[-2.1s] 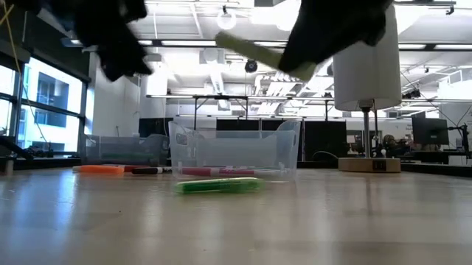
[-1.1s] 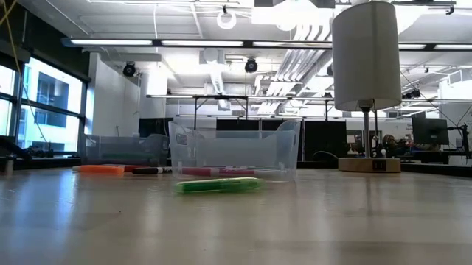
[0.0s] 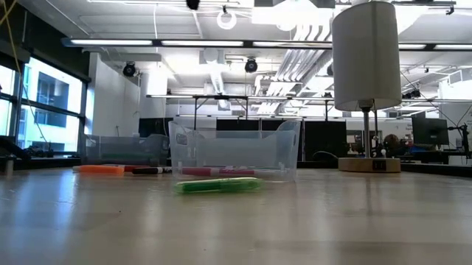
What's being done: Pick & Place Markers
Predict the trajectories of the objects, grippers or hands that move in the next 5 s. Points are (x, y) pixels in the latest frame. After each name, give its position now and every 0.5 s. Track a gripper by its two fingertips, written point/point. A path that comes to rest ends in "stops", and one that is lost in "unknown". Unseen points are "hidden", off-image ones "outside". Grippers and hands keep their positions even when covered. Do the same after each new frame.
orange highlighter: (100, 169) (100, 169) (100, 169) (100, 169) (100, 169) (100, 169) (100, 169) (100, 169) (99, 169) (98, 169) (160, 124)
robot's left gripper: outside (188, 45)/(190, 44) (136, 127)/(137, 128) (132, 141)/(132, 143) (138, 105)/(142, 105) (129, 91)/(129, 92) (106, 145)/(100, 147) (115, 156)/(107, 160) (112, 174)/(104, 176) (101, 181)/(99, 181) (154, 129)/(153, 128)
robot's right gripper: outside (255, 5)/(259, 11) (260, 18)/(268, 23) (267, 26)/(276, 32) (290, 70)/(297, 70) (320, 71)/(322, 77) (340, 49)/(340, 59) (335, 40)/(335, 51) (329, 38)/(330, 48) (328, 43)/(331, 51) (328, 43)/(331, 51)

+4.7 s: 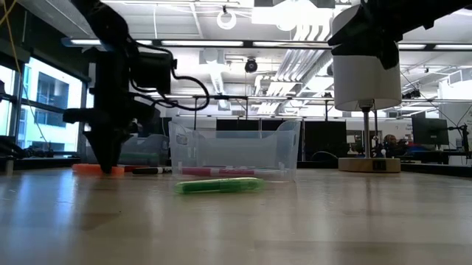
orange highlighter: (98, 169) (202, 93) (237, 127) hidden hidden hidden hidden hidden hidden hidden hidden
robot's left gripper: (107, 173)/(105, 173) (209, 93)/(209, 93) (244, 124)/(245, 124) (234, 121)/(235, 120) (197, 99)/(200, 97) (165, 110)/(171, 109) (145, 148)/(152, 149) (137, 164)/(142, 166) (131, 178)/(137, 180) (120, 162)/(123, 160) (124, 174)/(128, 175)

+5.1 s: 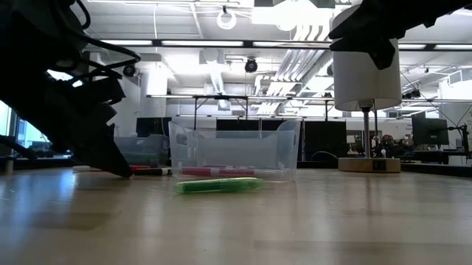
black-capped marker: (162, 172) (162, 172) (162, 172) (162, 172) (162, 172) (164, 171) (200, 171) (244, 170) (279, 170) stops
clear plastic bin: (235, 151) (235, 151) (235, 151) (235, 151) (235, 151) (270, 152) (277, 152) stops
pink Expo marker: (229, 172) (229, 172) (229, 172) (229, 172) (229, 172) (264, 173) (273, 174) (276, 175) stops
robot's left gripper: (126, 174)/(130, 175) (122, 179)/(126, 180) (121, 180)/(126, 181) (126, 175)/(139, 177) (139, 175)/(146, 182) (139, 182)/(140, 182) (138, 156)/(139, 156) (214, 97)/(214, 97) (247, 105)/(248, 104) (200, 95)/(204, 93) (114, 129)/(111, 130)
robot's right gripper: (328, 36)/(329, 46) (328, 37)/(329, 46) (329, 37)/(329, 46) (330, 42)/(331, 51) (331, 41)/(332, 50) (331, 41)/(332, 50) (332, 41)/(332, 50) (331, 41)/(332, 50) (332, 40)/(332, 50) (334, 42)/(334, 51) (331, 46)/(332, 55)

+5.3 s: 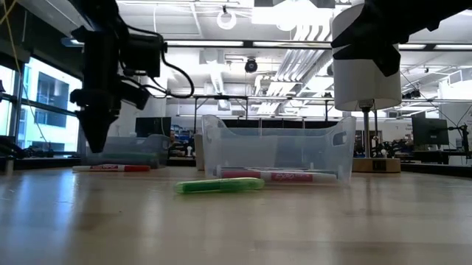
red Expo marker: (111, 169) (111, 169) (109, 169) (119, 158) (183, 99) (252, 67) (274, 143) (279, 166) (280, 170) stops
robot's left gripper: (99, 151)/(96, 152) (100, 154)/(98, 156) (88, 171)/(85, 173) (80, 177)/(80, 178) (166, 109)/(166, 108) (235, 66)/(236, 65) (254, 108)/(258, 103) (241, 93)/(247, 87) (149, 54)/(150, 50) (158, 57)/(161, 46) (206, 160)/(224, 162)
robot's right gripper: (331, 45)/(332, 55) (330, 47)/(332, 56) (330, 47)/(333, 57) (330, 47)/(332, 57) (365, 83)/(363, 91) (375, 70)/(368, 77) (389, 62)/(380, 72) (393, 61)/(385, 73) (379, 61)/(377, 74) (379, 64)/(377, 76) (400, 60)/(393, 74)

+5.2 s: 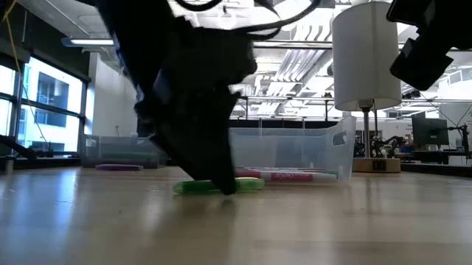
green highlighter: (219, 185) (208, 186) (126, 175) (102, 174) (105, 173) (108, 172) (112, 172) (112, 167) (137, 128) (204, 79) (239, 91)
robot's left gripper: (209, 188)/(229, 195) (172, 229)/(174, 231) (105, 192)/(105, 193) (100, 181)/(100, 182) (103, 179)/(103, 180) (105, 178)/(105, 179) (110, 179)/(111, 179) (105, 179)/(106, 179) (127, 135)/(128, 135) (216, 67)/(217, 66) (233, 93)/(234, 93)
robot's right gripper: (409, 58)/(400, 72) (414, 57)/(401, 70) (387, 79)/(381, 82) (360, 84)/(360, 84) (380, 74)/(380, 74) (384, 80)/(384, 80) (382, 76)/(382, 76) (378, 61)/(378, 61) (367, 66)/(367, 66) stops

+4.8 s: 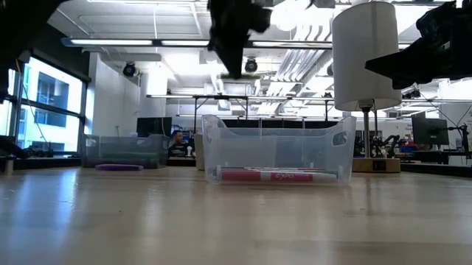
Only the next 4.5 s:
green highlighter: (238, 77) (239, 110) hidden hidden hidden hidden hidden hidden hidden hidden
robot's left gripper: (234, 78)/(235, 78) (234, 111)/(235, 111) (233, 120)/(233, 120) (227, 98)/(230, 96) (205, 65)/(209, 62) (179, 95)/(180, 93) (116, 124)/(116, 125) (110, 152)/(111, 154) (106, 170)/(105, 172) (103, 173)/(102, 173)

